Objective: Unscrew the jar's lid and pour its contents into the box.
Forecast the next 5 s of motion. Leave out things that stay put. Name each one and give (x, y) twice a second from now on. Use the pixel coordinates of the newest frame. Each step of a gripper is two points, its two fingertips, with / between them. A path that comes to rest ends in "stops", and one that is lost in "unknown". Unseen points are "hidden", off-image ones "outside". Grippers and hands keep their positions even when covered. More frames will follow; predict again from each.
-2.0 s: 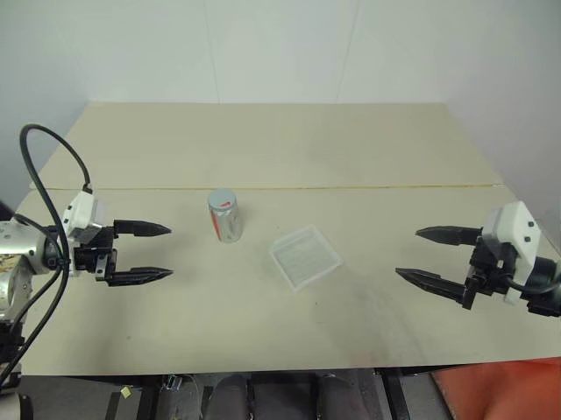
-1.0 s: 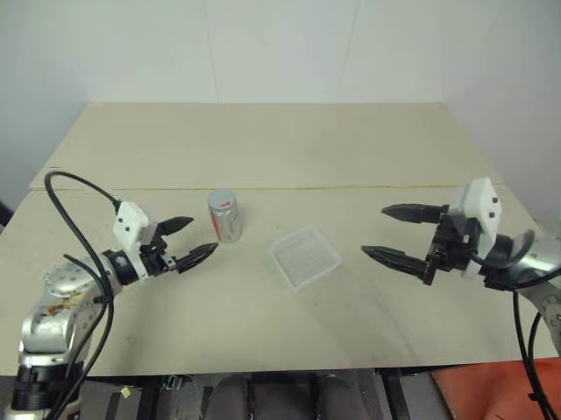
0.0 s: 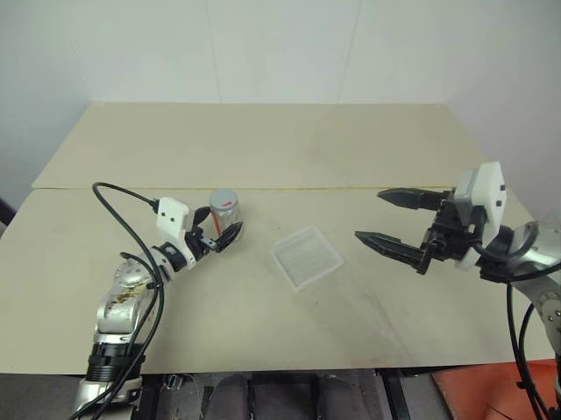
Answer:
silver jar with red stripe: (226, 219) (225, 214) (225, 209) (229, 197) (254, 189) (260, 185) (258, 185) (252, 191) (254, 213) (249, 207) (246, 203)
grey lid with red mark: (222, 199) (221, 193) (221, 188) (225, 174) (250, 162) (256, 158) (255, 158) (250, 164) (253, 187) (247, 180) (244, 177)
left gripper: (215, 207)/(243, 222) (215, 200)/(243, 213) (216, 192)/(243, 203) (226, 177)/(248, 190) (260, 168)/(271, 188) (268, 163)/(277, 188) (266, 164)/(275, 189) (261, 168)/(269, 196) (266, 194)/(273, 224) (261, 186)/(268, 212) (258, 182)/(265, 207)
right gripper: (377, 194)/(354, 233) (371, 188)/(348, 228) (364, 181)/(342, 223) (338, 156)/(314, 198) (272, 138)/(245, 171) (256, 142)/(231, 171) (257, 142)/(230, 170) (244, 151)/(226, 178) (237, 175)/(233, 208) (253, 149)/(235, 185) (249, 146)/(223, 179)

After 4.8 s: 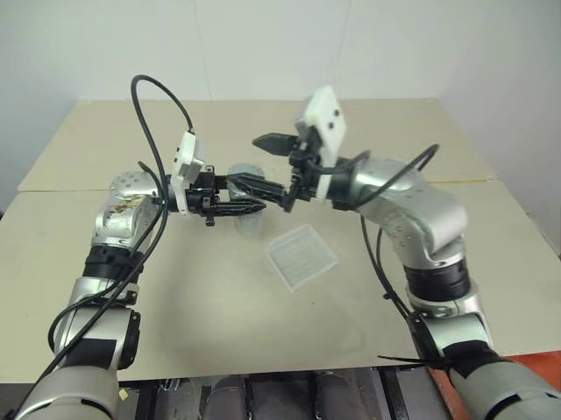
right gripper: (252, 142)/(225, 178) (245, 151)/(219, 182) (264, 155)/(237, 185) (270, 160)/(247, 193) (253, 150)/(227, 185) (242, 143)/(213, 177) (277, 143)/(249, 173) (280, 134)/(252, 165) (268, 136)/(240, 168) (254, 142)/(226, 174) (250, 148)/(222, 180)

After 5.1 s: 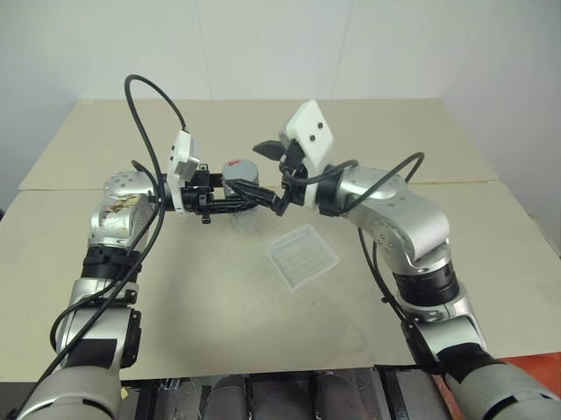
silver jar with red stripe: (242, 198) (238, 197) (237, 197) (239, 200) (240, 200) (239, 201) (236, 209) (231, 220) (239, 205) (250, 193) (274, 192)
grey lid with red mark: (239, 172) (236, 171) (234, 171) (237, 173) (238, 174) (237, 175) (271, 160) (315, 142) (356, 188) (365, 215) (373, 232)
left gripper: (252, 179)/(260, 203) (249, 178)/(257, 202) (248, 178)/(257, 201) (250, 180)/(258, 203) (251, 180)/(259, 205) (251, 182)/(259, 205) (247, 191)/(255, 214) (242, 201)/(250, 225) (250, 190)/(258, 215) (260, 181)/(268, 209) (282, 180)/(294, 208)
right gripper: (252, 149)/(224, 181) (258, 152)/(232, 185) (267, 151)/(242, 184) (259, 151)/(236, 187) (243, 151)/(219, 184) (232, 156)/(214, 182) (265, 140)/(249, 166) (309, 119)/(294, 146) (363, 166)/(343, 188) (383, 190)/(360, 213) (388, 206)/(369, 234)

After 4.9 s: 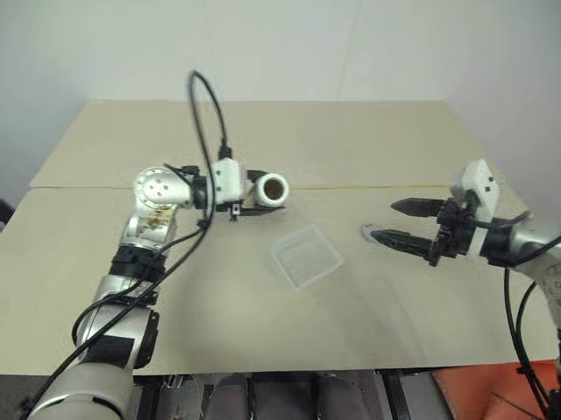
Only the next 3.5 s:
silver jar with red stripe: (266, 190) (303, 199) (317, 204) (296, 170) (263, 155) (241, 184) (239, 216) (236, 221)
left gripper: (273, 175)/(286, 207) (316, 198)/(325, 210) (332, 208)/(339, 212) (305, 172)/(318, 167) (260, 152)/(281, 150) (231, 174)/(256, 179) (227, 203)/(256, 210) (221, 218)/(249, 237)
right gripper: (390, 206)/(370, 233) (379, 206)/(367, 238) (375, 205)/(365, 238) (373, 206)/(363, 238) (371, 204)/(360, 235) (369, 202)/(357, 234) (367, 204)/(355, 236) (365, 207)/(354, 241)

